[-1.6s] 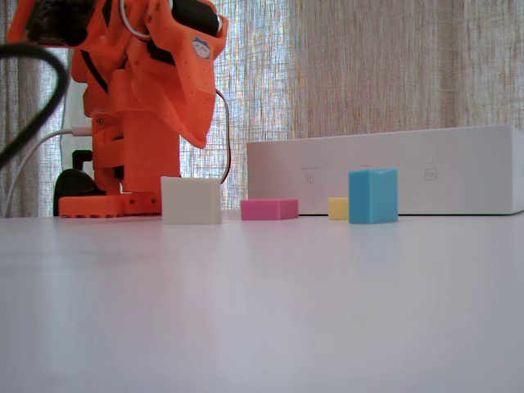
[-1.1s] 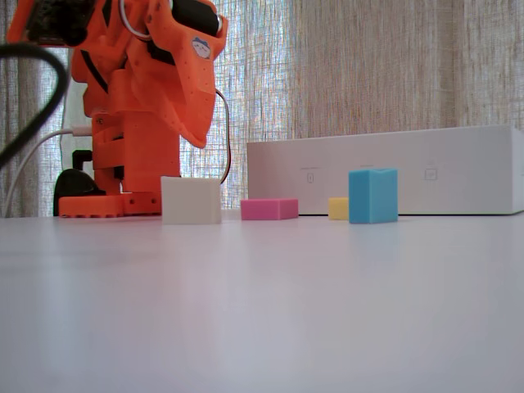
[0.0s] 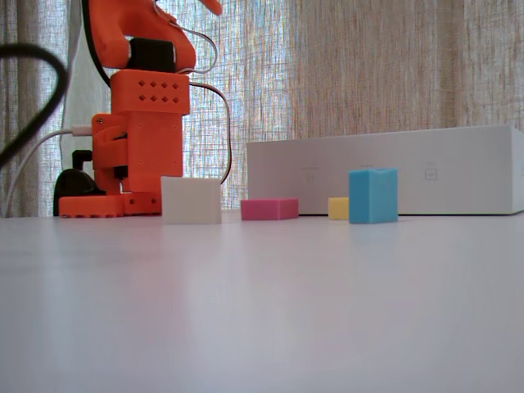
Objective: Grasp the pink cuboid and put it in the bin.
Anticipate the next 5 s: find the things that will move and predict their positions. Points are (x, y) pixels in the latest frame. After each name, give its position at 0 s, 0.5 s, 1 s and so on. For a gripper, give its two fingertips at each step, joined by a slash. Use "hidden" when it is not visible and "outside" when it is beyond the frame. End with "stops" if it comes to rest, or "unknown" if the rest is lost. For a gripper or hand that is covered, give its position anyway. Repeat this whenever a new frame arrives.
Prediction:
pink cuboid: (269, 209) (269, 209) (269, 209) (261, 209) (250, 209) (237, 209) (265, 101) (355, 20) hidden hidden hidden
orange gripper: (218, 15)/(237, 0) (210, 85)/(254, 75) (202, 156)/(270, 150) (203, 186)/(272, 182) (206, 205)/(271, 204) (209, 216)/(263, 217) (243, 111)/(289, 102) (338, 30)/(365, 16) outside outside outside

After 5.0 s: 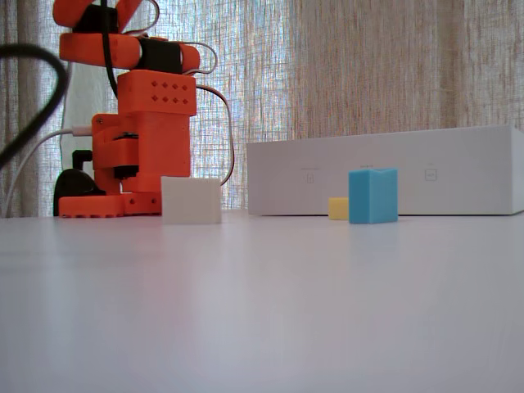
orange gripper: outside outside (207, 142)/(219, 125) (202, 157)/(206, 157) stops

